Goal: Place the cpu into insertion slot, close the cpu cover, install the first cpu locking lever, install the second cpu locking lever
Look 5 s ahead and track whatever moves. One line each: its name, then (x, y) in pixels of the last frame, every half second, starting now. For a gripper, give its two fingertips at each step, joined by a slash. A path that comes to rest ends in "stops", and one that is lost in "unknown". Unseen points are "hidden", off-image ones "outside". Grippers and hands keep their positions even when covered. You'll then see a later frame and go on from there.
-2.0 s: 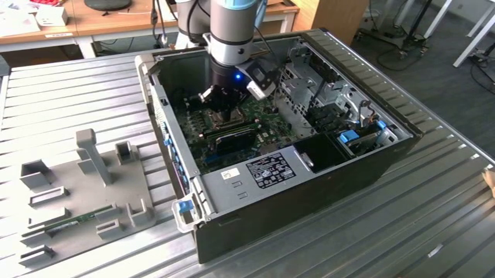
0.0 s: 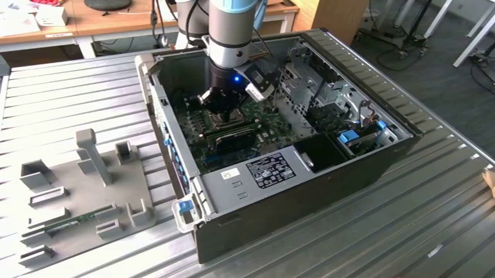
gripper: (226, 119)/(226, 119) (226, 119)/(226, 119) (226, 119)/(226, 119) (226, 119)/(226, 119) (225, 120)/(225, 120) (222, 121)/(222, 121) (221, 122)/(221, 123) stops

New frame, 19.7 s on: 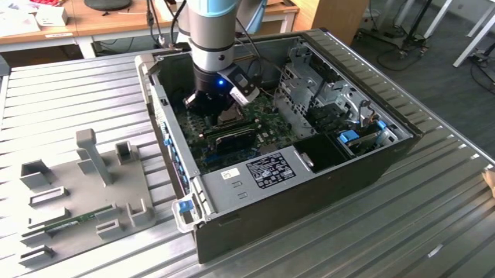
gripper: (216, 121)/(216, 121) (219, 120)/(219, 120) (223, 119)/(223, 119) (227, 117)/(227, 117) (229, 115)/(229, 115) (229, 113)/(229, 113) stops

